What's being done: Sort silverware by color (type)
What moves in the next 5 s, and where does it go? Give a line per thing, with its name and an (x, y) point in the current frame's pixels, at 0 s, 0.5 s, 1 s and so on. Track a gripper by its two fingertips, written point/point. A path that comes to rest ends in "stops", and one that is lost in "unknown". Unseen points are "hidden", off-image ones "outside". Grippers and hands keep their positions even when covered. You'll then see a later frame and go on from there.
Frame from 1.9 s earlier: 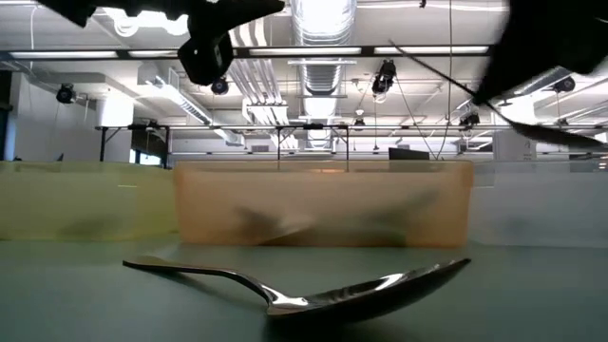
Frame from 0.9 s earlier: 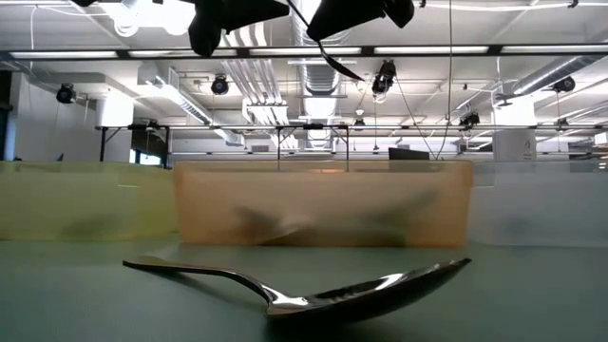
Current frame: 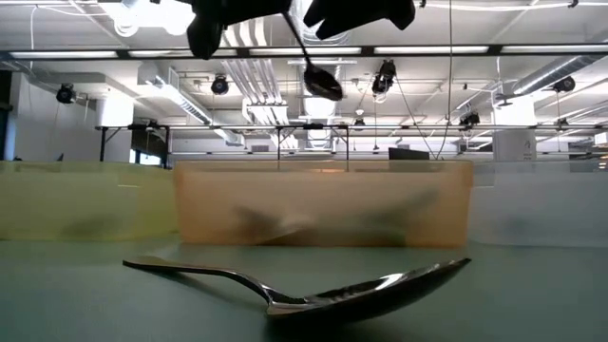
small metal spoon: (313, 66) (139, 122) (79, 138) (30, 152) hidden hidden hidden hidden hidden hidden hidden
shiny metal spoon: (331, 294) (331, 294) (331, 294) (331, 294) (331, 294) (329, 294) (326, 291) (322, 284) (319, 241) (302, 137) (296, 38)
robot's left gripper: (289, 1)/(289, 1) (170, 58)/(170, 58) (84, 109)/(84, 109) (66, 118)/(62, 114) (80, 51)/(62, 25) (83, 40)/(63, 14) (82, 41)/(61, 15) (79, 43)/(58, 17) (79, 44)/(58, 19) (82, 53)/(62, 28) (163, 19)/outside
robot's right gripper: (307, 29)/(317, 38) (315, 26)/(328, 44) (329, 57)/(346, 80) (344, 38)/(368, 74) (316, 108)/(357, 148) (208, 219)/(260, 261) (155, 267)/(214, 282) (234, 230)/(270, 234) (264, 329)/(292, 323) (272, 246)/(274, 246) (249, 43)/(250, 44)

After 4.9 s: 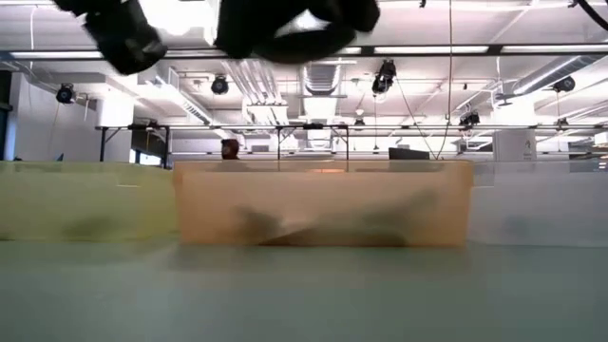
shiny metal spoon: (291, 43) (318, 17) (316, 16) (332, 2) hidden hidden (288, 7) (235, 46) (148, 112) hidden hidden
robot's left gripper: (128, 31)/(110, 3) outside outside outside outside outside outside outside (142, 99)/(142, 99) (121, 151)/(121, 152) (182, 108)/(185, 110)
robot's right gripper: (229, 62)/(229, 62) (296, 12)/(296, 12) (297, 10)/(297, 10) outside outside outside outside outside (351, 5)/(353, 5) (368, 92)/(368, 91) (346, 142)/(347, 141)

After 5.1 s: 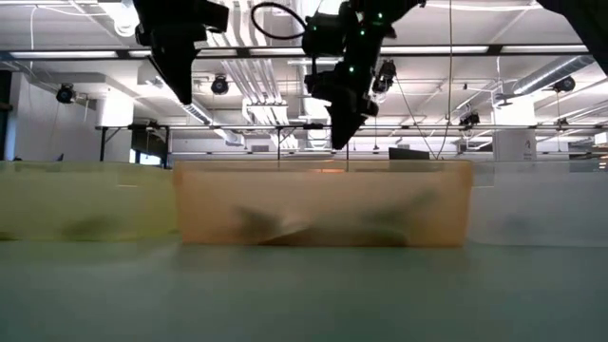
dark metal knife: hidden hidden hidden hidden hidden (306, 154) (294, 139) (279, 121) (263, 102) (233, 106) (133, 116)
robot's left gripper: (183, 102)/(187, 104) (177, 80)/(183, 81) (180, 66)/(186, 67) (179, 66)/(185, 67) (178, 67)/(184, 68) (215, 101)/(221, 98) (236, 87)/(241, 81) (248, 69)/(254, 63) (251, 68)/(251, 68) (243, 83)/(243, 83) (158, 97)/(158, 97)
robot's right gripper: (338, 148)/(340, 148) (326, 172)/(335, 174) (328, 209)/(332, 209) (331, 227)/(334, 226) (334, 227)/(334, 227) (315, 176)/(315, 176) (269, 103)/(270, 103) (251, 81)/(251, 81) (253, 82)/(253, 82) (272, 87)/(273, 87) (307, 121)/(312, 124)

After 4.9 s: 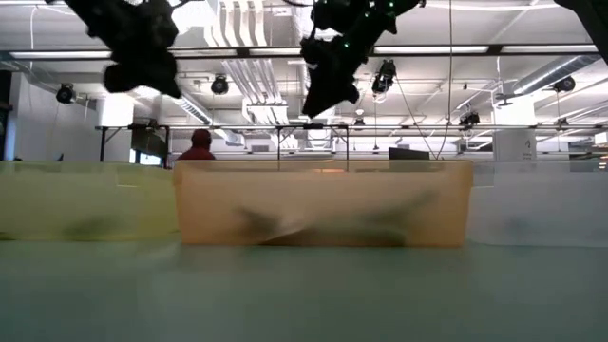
dark metal knife: (155, 114) (46, 125) (46, 169) (46, 213) (46, 231) stops
robot's left gripper: (186, 95)/(186, 95) (104, 113)/(104, 112) (124, 117)/(125, 108) (45, 113)/(45, 108) (99, 94)/(103, 86) (131, 86)/(135, 77) (141, 86)/(145, 77) (133, 94)/(138, 86) (140, 101)/(144, 93) (127, 78)/(129, 67) (136, 84)/(135, 70)
robot's right gripper: (303, 112)/(308, 115) (322, 155)/(326, 158) (316, 166)/(323, 169) (310, 210)/(315, 211) (313, 228)/(317, 227) (319, 234)/(320, 234) (355, 170)/(356, 170) (469, 134)/(469, 135) (536, 164)/(536, 167) (486, 137)/(493, 143) (460, 125)/(468, 136)

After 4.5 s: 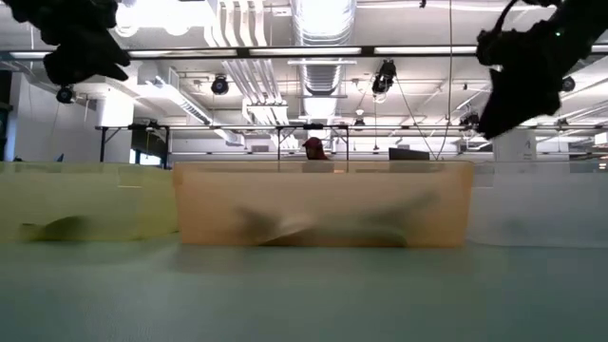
robot's left gripper: (127, 78)/(129, 67) (136, 84)/(135, 70) (154, 113)/(153, 99) (160, 79)/(155, 65) (159, 105)/(155, 92) (157, 115)/(153, 102) (157, 112)/(153, 98) (156, 80)/(150, 65) (157, 85)/(152, 71) stops
robot's right gripper: (486, 137)/(493, 143) (460, 125)/(468, 136) (458, 146)/(466, 165) (460, 155)/(471, 174) (452, 127)/(457, 148) (451, 115)/(454, 137) (452, 117)/(455, 138) (469, 124)/(471, 144) (473, 88)/(472, 113) stops

